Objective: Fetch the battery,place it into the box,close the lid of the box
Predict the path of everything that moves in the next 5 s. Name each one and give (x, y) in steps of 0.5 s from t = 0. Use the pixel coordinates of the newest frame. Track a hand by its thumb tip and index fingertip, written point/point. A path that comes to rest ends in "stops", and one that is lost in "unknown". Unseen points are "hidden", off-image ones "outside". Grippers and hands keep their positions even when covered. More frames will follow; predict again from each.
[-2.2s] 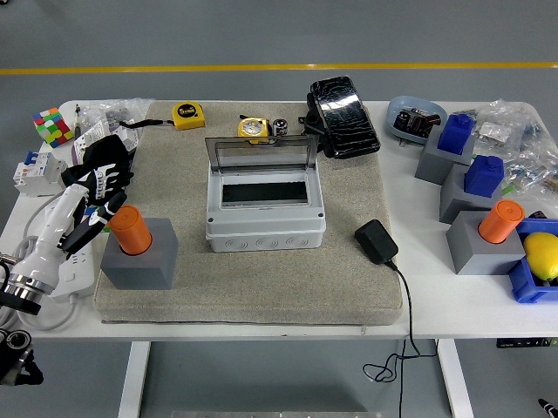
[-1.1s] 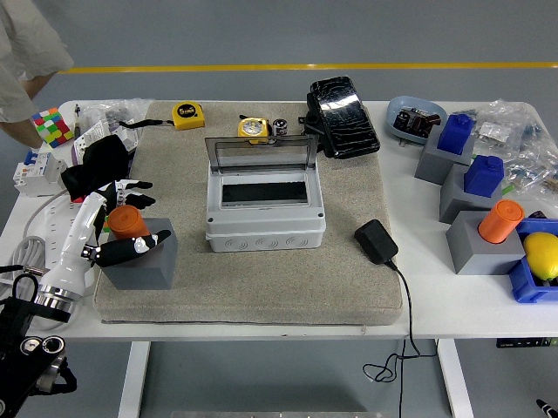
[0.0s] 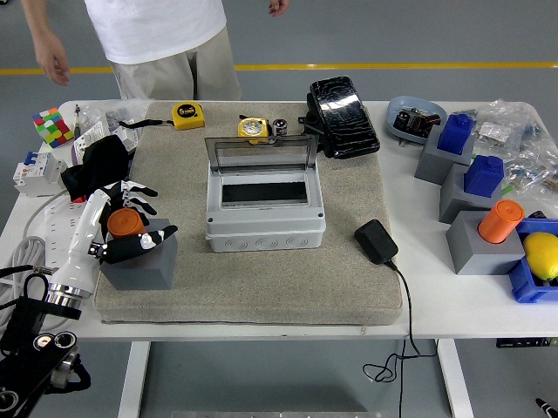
orange cylindrical battery: (129, 232) (133, 232) (156, 194) (214, 183) (251, 182) (260, 184) (258, 188) (258, 191) (274, 196) (284, 199) (284, 199)
left robot hand: (176, 228)/(157, 194) (184, 222)/(154, 216) (214, 198)/(182, 185) (268, 200)/(250, 179) (299, 202)/(300, 175) (305, 203)/(315, 172) (300, 205)/(314, 171) (299, 204)/(313, 168) (308, 182)/(317, 138) (294, 150)/(287, 104) (276, 136)/(264, 106)
human hand on the left: (67, 72)/(66, 84) (109, 62)/(104, 68) (168, 42)/(162, 48) (178, 45)/(172, 51) (178, 52)/(172, 58) (179, 54)/(173, 60) stops
human hand on the right: (272, 10)/(275, 16) (299, 64)/(301, 77) (304, 136)/(321, 171) (303, 153)/(323, 189) stops

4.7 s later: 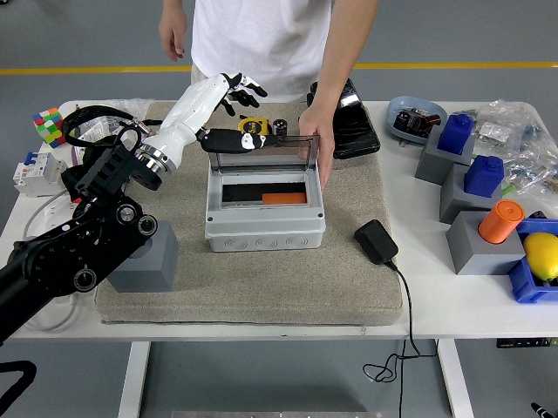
light gray plastic box: (265, 205) (265, 205) (265, 205) (270, 213) (271, 215) (271, 215) (264, 207) (261, 204) stops
tinted transparent box lid: (262, 153) (262, 153) (262, 159) (265, 169) (266, 178) (268, 189) (263, 189) stops
left robot hand: (281, 139)/(266, 95) (272, 134)/(263, 114) (260, 158)/(255, 142) (253, 164)/(258, 157) (255, 172)/(260, 169) (250, 168)/(260, 170) (233, 130)/(250, 132) (149, 73)/(167, 68) (68, 45)/(88, 39) (35, 47)/(49, 32) (10, 40)/(17, 11)
human hand on the left: (181, 56)/(176, 61) (182, 57)/(177, 62) (182, 57)/(177, 63) (183, 57)/(178, 63) (182, 57)/(177, 62) (184, 69)/(180, 79) (209, 144)/(199, 167) (196, 119)/(187, 146) (156, 65)/(161, 83) outside outside
human hand on the right: (303, 156)/(323, 190) (303, 156)/(323, 191) (305, 155)/(322, 191) (302, 157)/(324, 185) (300, 160)/(324, 184) (299, 160)/(324, 182) (301, 158)/(320, 188) (302, 157)/(318, 190) (183, 72)/(193, 97) outside outside

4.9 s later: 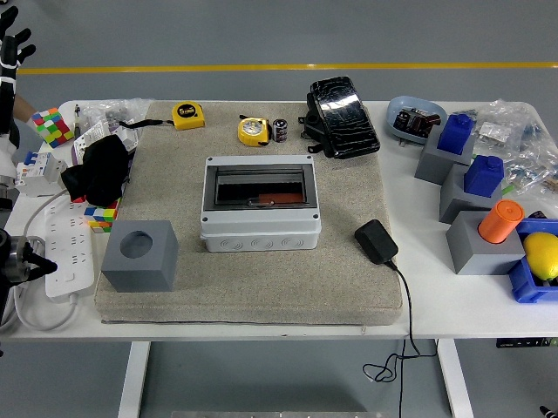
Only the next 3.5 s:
left robot hand: (10, 38)/(16, 9) (8, 45)/(20, 22) (5, 52)/(23, 34) (1, 55)/(22, 38) (0, 53)/(17, 36) (0, 51)/(16, 33) (0, 47)/(20, 28) (0, 45)/(18, 26)
right robot hand: (541, 408)/(556, 415) (540, 411)/(556, 416) (539, 413)/(556, 416) (539, 411)/(556, 416) (541, 408)/(556, 416) (546, 406)/(556, 414) (548, 402)/(556, 410) (549, 400)/(556, 408)

